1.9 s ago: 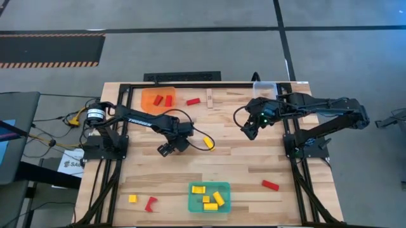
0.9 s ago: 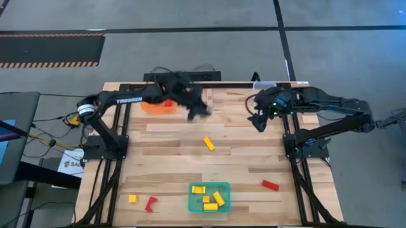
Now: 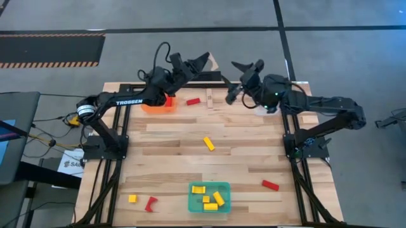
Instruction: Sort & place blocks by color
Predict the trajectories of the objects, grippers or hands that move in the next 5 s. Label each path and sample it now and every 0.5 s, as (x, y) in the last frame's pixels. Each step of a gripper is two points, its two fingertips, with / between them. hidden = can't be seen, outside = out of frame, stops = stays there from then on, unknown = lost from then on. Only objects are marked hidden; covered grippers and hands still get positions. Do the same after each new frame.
natural wood block: (213, 63) (216, 68) (217, 71) (218, 72) hidden hidden (267, 100) (268, 101) (268, 101) (268, 101) hidden
robot's left gripper: (209, 53)/(209, 53) (213, 59)/(213, 59) (215, 62)/(215, 63) (216, 64)/(217, 65) (196, 69)/(200, 74) (170, 80)/(177, 89) (170, 80)/(177, 89) (170, 81)/(177, 90) (169, 79)/(176, 89) (161, 92)/(167, 101) (159, 96)/(166, 105)
robot's right gripper: (220, 76)/(232, 63) (208, 79)/(219, 67) (210, 79)/(220, 67) (214, 77)/(219, 72) (257, 90)/(262, 86) (265, 95)/(270, 93) (259, 95)/(264, 94) (257, 97)/(265, 94) (257, 89)/(266, 86) (221, 86)/(229, 83) (203, 101)/(210, 98)

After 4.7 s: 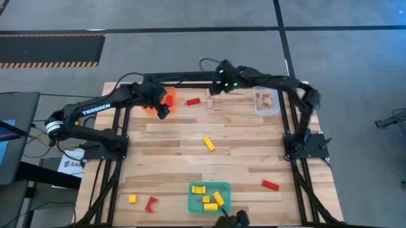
long yellow block: (209, 144) (209, 144) (209, 144) (208, 144) (207, 145) (207, 149) (207, 167) (208, 185) (208, 196) stops
robot's left gripper: (162, 98)/(169, 106) (159, 95)/(165, 104) (163, 96)/(169, 104) (166, 95)/(170, 105) (163, 99)/(167, 108) (165, 95)/(168, 104) (170, 98)/(172, 105) (172, 103)/(174, 109) (174, 105)/(175, 113) (174, 104)/(175, 111) (172, 99)/(176, 106)
robot's right gripper: (211, 91)/(219, 89) (200, 109)/(206, 105) (208, 134)/(213, 127) (205, 145)/(212, 138) (208, 150)/(212, 144) (213, 153)/(215, 151) (210, 198)/(210, 194) (213, 205)/(215, 198) (230, 196)/(235, 184) (255, 188)/(259, 176) (269, 187)/(273, 176)

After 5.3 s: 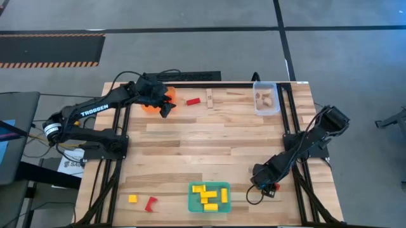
long red block: (271, 186) hidden hidden hidden (200, 92) (199, 90) (198, 89) (197, 89) (197, 89) (196, 89) (176, 84)
robot's left gripper: (171, 100)/(176, 106) (169, 104)/(173, 110) (182, 106)/(182, 108) (183, 108)/(181, 116) (188, 101)/(190, 111) (187, 96)/(191, 105) (188, 90)/(192, 99) (192, 90)/(196, 98) (192, 86)/(197, 94) (195, 90)/(196, 94) (178, 85)/(179, 86)
robot's right gripper: (270, 188)/(273, 177) (268, 182)/(269, 178) (235, 150)/(236, 148) (207, 98)/(208, 97) (200, 89)/(199, 90) (202, 87)/(202, 88) (197, 86)/(197, 86) (197, 86)/(197, 87) stops

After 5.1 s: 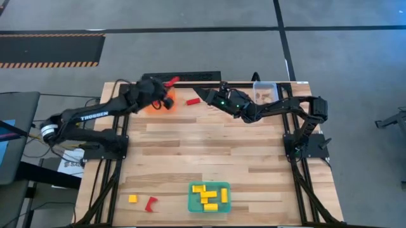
long red block: (171, 82) (149, 96) (148, 98) (148, 99) (149, 99) (149, 99) (149, 99) (152, 101) (156, 105) stops
robot's left gripper: (170, 85)/(171, 85) (149, 97)/(150, 98) (144, 95)/(149, 98) (148, 98)/(154, 102) (151, 119)/(155, 123) (147, 103)/(152, 106) (143, 95)/(143, 95) (145, 95)/(145, 95) (151, 95)/(151, 95) (159, 125)/(159, 125) (139, 174)/(139, 174)
robot's right gripper: (193, 87)/(195, 89) (193, 88)/(195, 90) (190, 96)/(192, 97) (189, 98)/(191, 100) (189, 99)/(191, 100) (188, 102)/(190, 102) (187, 106)/(189, 106) (187, 108)/(188, 107) (187, 108)/(188, 108) (187, 110)/(188, 109) (187, 111)/(187, 110)

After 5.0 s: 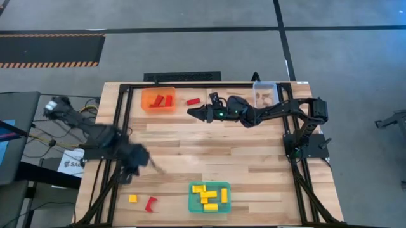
red arch block: (150, 204) (150, 204) (150, 204) (150, 204) (151, 203) (156, 189) hidden (151, 100) stops
robot's left gripper: (139, 174)/(139, 174) (137, 193)/(134, 200) (146, 200)/(142, 215) (147, 196)/(151, 208) (148, 196)/(155, 203) (155, 187)/(156, 188) (158, 123)/(160, 125) (157, 97)/(158, 98) (150, 97)/(153, 99) (151, 89)/(157, 94) (147, 123)/(151, 130)
robot's right gripper: (187, 111)/(187, 110) (187, 111)/(188, 109) (187, 112)/(188, 110) (187, 113)/(188, 111) (187, 117)/(188, 115) (188, 118)/(188, 116) (187, 122)/(187, 120) (187, 125)/(187, 123) (187, 126)/(187, 124) stops

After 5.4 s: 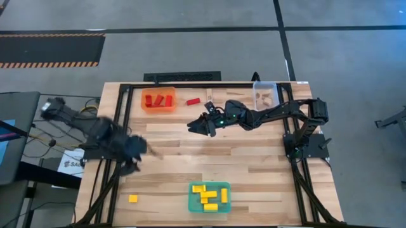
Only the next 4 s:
yellow cube: (133, 198) hidden hidden hidden (149, 153) (176, 157) (195, 167) (198, 179) (201, 191)
robot's left gripper: (141, 160)/(140, 169) (136, 192)/(132, 203) (134, 194)/(133, 204) (134, 194)/(134, 202) (142, 170)/(143, 174) (176, 147)/(176, 152) (205, 178)/(202, 181) (207, 200)/(203, 202) (209, 198)/(200, 204)
robot's right gripper: (188, 129)/(187, 125) (185, 134)/(186, 129) (185, 135)/(186, 131) (185, 133)/(186, 129) (188, 130)/(187, 125) (205, 121)/(205, 112) (217, 125)/(222, 117) (217, 137)/(223, 130) (218, 137)/(224, 129)

